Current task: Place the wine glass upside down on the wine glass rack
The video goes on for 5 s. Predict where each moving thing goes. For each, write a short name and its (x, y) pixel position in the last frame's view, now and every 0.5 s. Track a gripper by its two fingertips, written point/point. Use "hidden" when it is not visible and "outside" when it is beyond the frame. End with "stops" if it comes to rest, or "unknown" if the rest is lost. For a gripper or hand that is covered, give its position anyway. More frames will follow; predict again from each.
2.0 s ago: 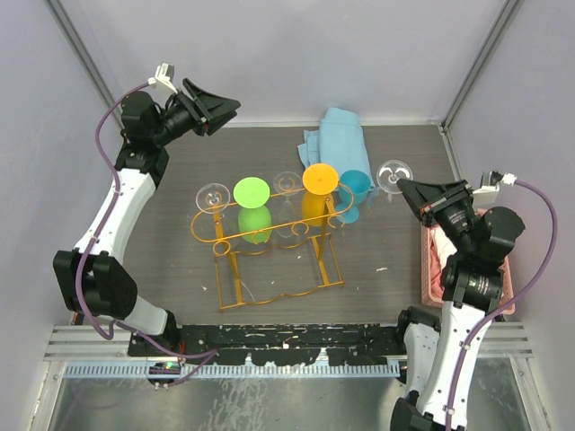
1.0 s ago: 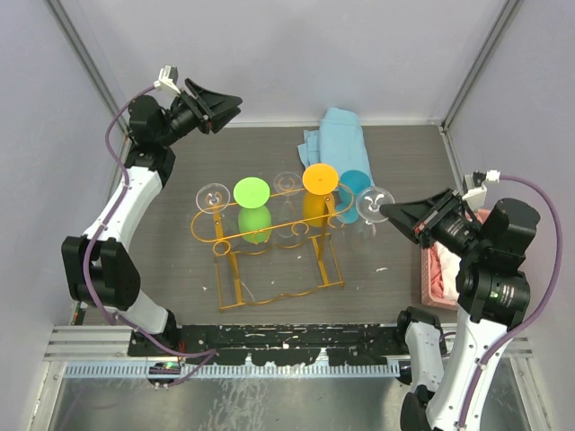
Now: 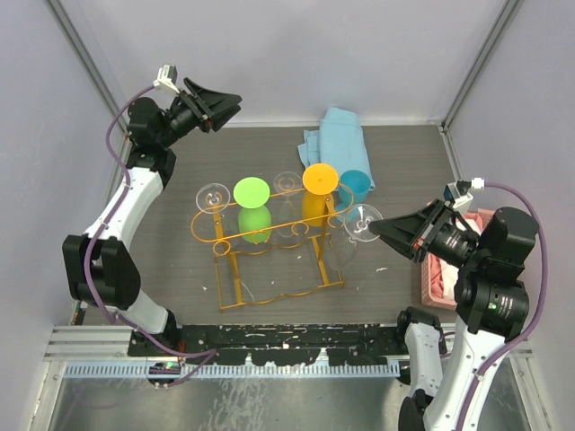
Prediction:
clear wine glass: (350, 240) (367, 217) (400, 165) (404, 106) (369, 79) (320, 76) (282, 83) (273, 93) (277, 93) (277, 92) (270, 89)
robot's left gripper: (240, 106)/(240, 97) (240, 107)/(241, 98) (236, 88)/(236, 78) (235, 78)/(236, 68) (236, 70)/(236, 59) (249, 70)/(247, 58) (258, 76)/(257, 66) (265, 82)/(265, 78) (266, 85)/(266, 84) (268, 85)/(268, 84) (260, 80)/(260, 80)
robot's right gripper: (372, 221)/(372, 222) (386, 200)/(386, 201) (415, 151)/(415, 152) (413, 84)/(414, 85) (373, 58)/(373, 59) (330, 59)/(330, 60) (285, 74)/(285, 75) (281, 80)/(282, 81) (281, 82)/(281, 82) (280, 78)/(283, 81) (285, 71)/(294, 76)

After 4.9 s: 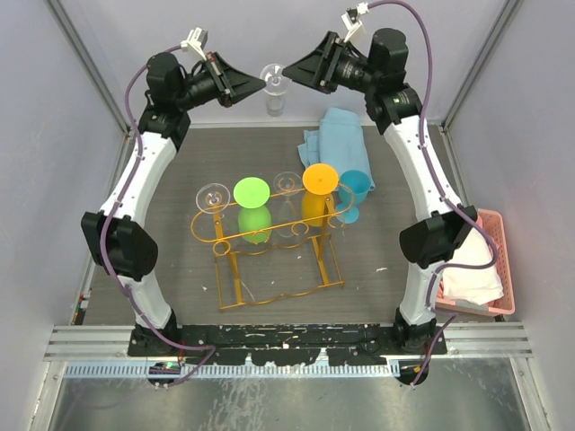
clear wine glass: (275, 92) (233, 73) (183, 92) (173, 150) (161, 178) (160, 209) (170, 240) (183, 264) (201, 265) (215, 259) (220, 259)
robot's left gripper: (263, 82)/(263, 82) (222, 64)/(222, 63) (175, 87)/(175, 87) (168, 143)/(168, 142) (156, 170)/(157, 169) (156, 200)/(157, 199) (165, 228)/(165, 228) (176, 258)/(177, 258) (190, 254)/(190, 254) (195, 249)/(195, 249) (200, 248)/(200, 247)
robot's right gripper: (283, 72)/(292, 77) (305, 68)/(315, 74) (331, 57)/(343, 62) (327, 70)/(338, 78) (333, 68)/(343, 73) (329, 78)/(340, 86) stops

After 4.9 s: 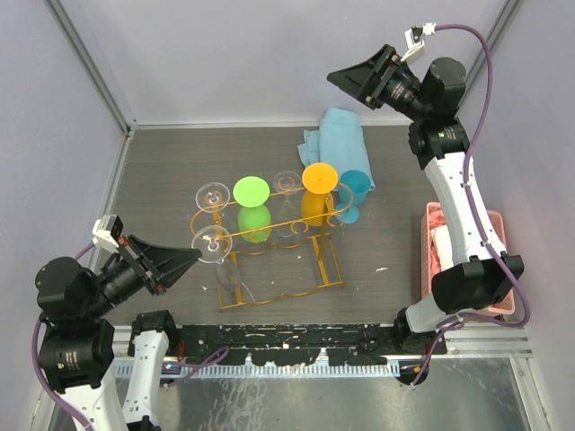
robot's left gripper: (199, 248)/(199, 247) (201, 246)/(201, 246) (202, 244)/(202, 244) (203, 249)/(203, 249) (204, 253)/(203, 249) (201, 252)/(201, 245) (193, 254)/(195, 247) (169, 167)/(172, 158) (152, 125)/(156, 114) (156, 115)/(162, 104) (167, 114)/(173, 104)
robot's right gripper: (330, 76)/(341, 84) (330, 76)/(341, 84) (330, 76)/(341, 84) (330, 76)/(341, 85) (330, 76)/(341, 85) (331, 76)/(343, 85) (334, 75)/(346, 85) (347, 79)/(364, 91) (357, 95)/(378, 108) (364, 111)/(385, 122) (355, 144)/(375, 148)

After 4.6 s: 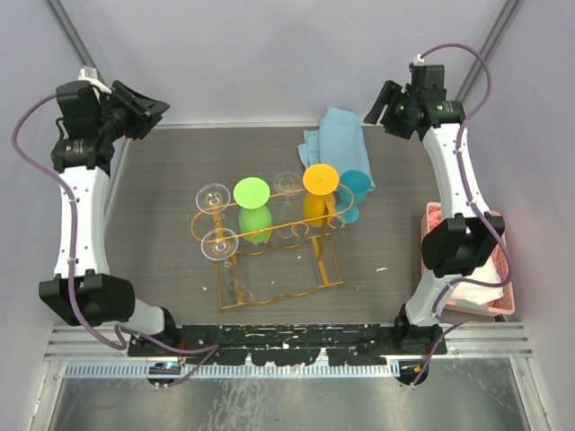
blue wine glass: (352, 193) (352, 193) (352, 193) (352, 193) (350, 192) (354, 169) (358, 114) (349, 51) (323, 24) (306, 28) (294, 39)
robot's left gripper: (161, 115)/(166, 105) (169, 115)/(174, 105) (172, 111)/(177, 102) (173, 110)/(178, 100) (175, 112)/(179, 102) (175, 111)/(179, 101) (176, 109)/(180, 99) (179, 79)/(177, 68) (197, 59)/(187, 49) (217, 47)/(205, 38) (232, 48)/(219, 41)
robot's right gripper: (365, 121)/(386, 130) (351, 156)/(371, 159) (364, 177)/(380, 179) (367, 184)/(374, 185) (368, 186)/(368, 186) (372, 165)/(373, 165) (384, 119)/(384, 119) (370, 63)/(370, 63) (334, 37)/(334, 37) (329, 40)/(329, 40) (306, 55)/(306, 55)

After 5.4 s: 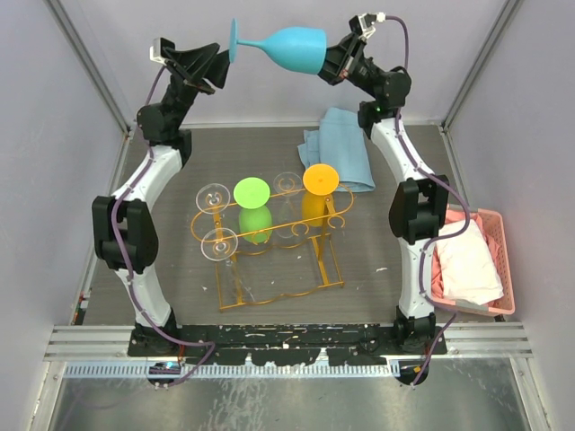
blue wine glass: (283, 48) (272, 46) (271, 47) (270, 48) (263, 43) (257, 34) (258, 56) (244, 117) (232, 186) (231, 227) (233, 251)
robot's left gripper: (230, 49)/(217, 43) (223, 46)/(213, 43) (217, 45)/(209, 43) (214, 45)/(213, 45) (212, 43)/(211, 43) (203, 35)/(203, 35) (205, 51)/(205, 51) (194, 106)/(193, 106) (196, 176)/(196, 176) (196, 209)/(196, 209) (199, 232)/(199, 231)
robot's right gripper: (299, 57)/(299, 57) (288, 54)/(288, 54) (284, 56)/(284, 56) (283, 56)/(282, 56) (292, 52)/(283, 58) (321, 48)/(313, 55) (368, 39)/(359, 43) (361, 60)/(354, 65) (366, 59)/(362, 62) (364, 65)/(360, 69) (365, 65)/(361, 69)

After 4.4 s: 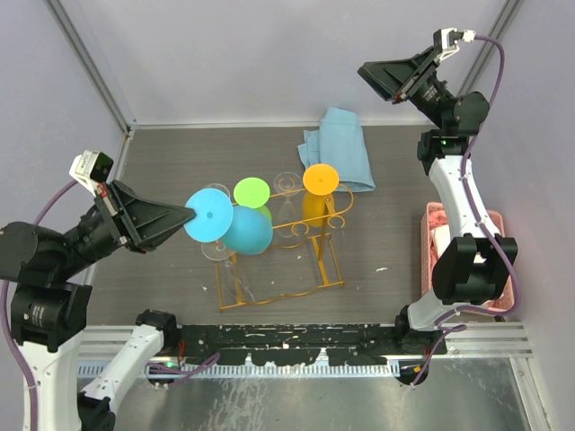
blue wine glass: (231, 224) (233, 248) (234, 273) (237, 273) (239, 264) (240, 260) (242, 255) (244, 254) (244, 264) (245, 268) (251, 267)
robot's left gripper: (196, 205)/(196, 205) (198, 227)/(197, 227) (206, 247)/(206, 247) (213, 246)/(213, 245) (219, 237)/(219, 237) (223, 233)/(223, 233) (224, 226)/(224, 225) (227, 224)/(227, 224) (228, 236)/(228, 236) (231, 238)/(231, 238) (240, 238)/(240, 238)
robot's right gripper: (364, 64)/(360, 68) (365, 65)/(361, 69) (364, 66)/(361, 70) (365, 66)/(361, 71) (366, 67)/(363, 73) (366, 68)/(363, 74) (368, 67)/(365, 74) (373, 66)/(369, 72) (375, 65)/(371, 72) stops

